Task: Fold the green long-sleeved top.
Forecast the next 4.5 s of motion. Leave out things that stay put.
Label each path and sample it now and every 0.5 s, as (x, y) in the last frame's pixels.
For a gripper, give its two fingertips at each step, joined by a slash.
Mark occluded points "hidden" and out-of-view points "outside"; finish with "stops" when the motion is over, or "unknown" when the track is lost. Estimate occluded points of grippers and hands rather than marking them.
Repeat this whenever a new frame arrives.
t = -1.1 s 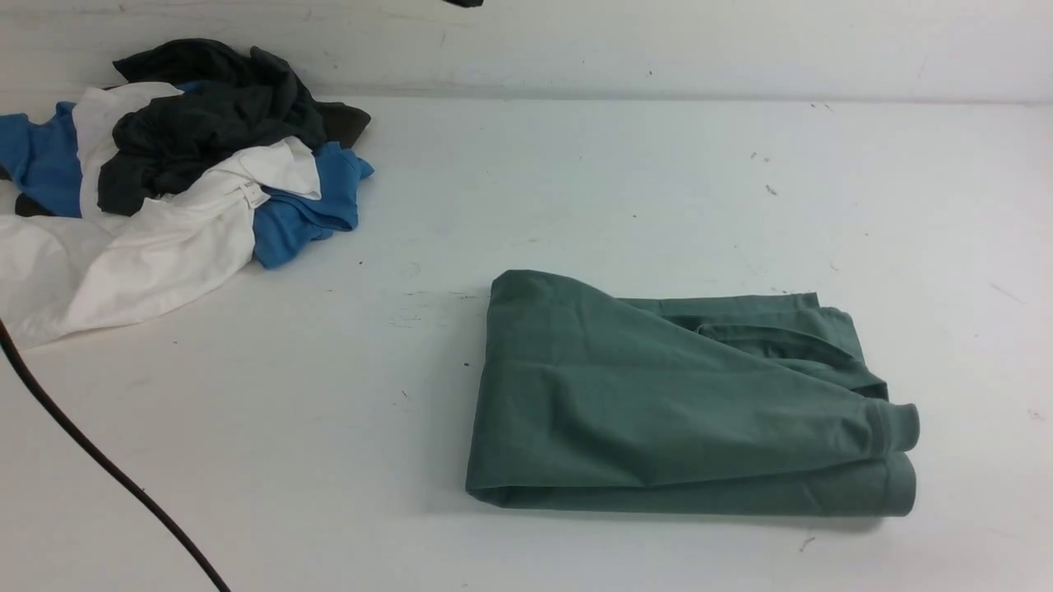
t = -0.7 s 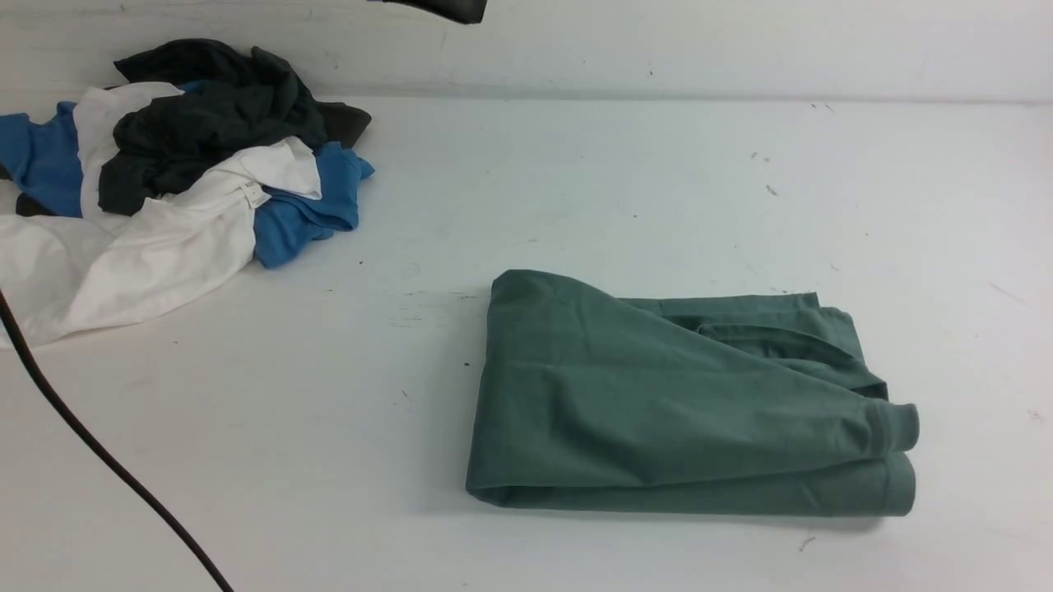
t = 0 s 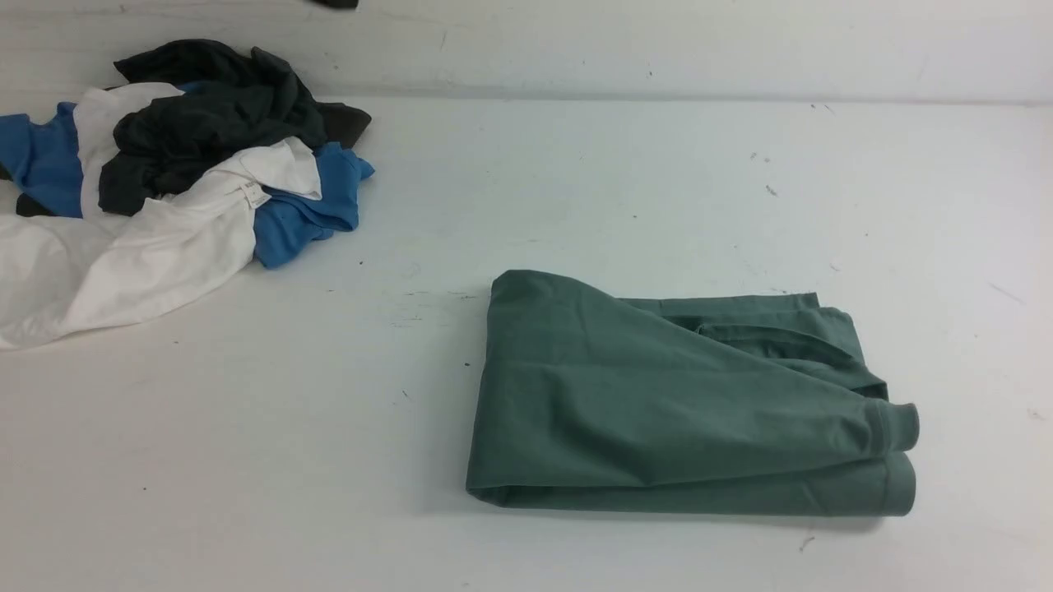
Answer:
robot's left gripper: (341, 9)/(341, 9) (212, 247)/(212, 247) (94, 388)/(94, 388) (54, 428)/(54, 428) (114, 532)/(114, 532) (45, 584)/(45, 584) outside stops

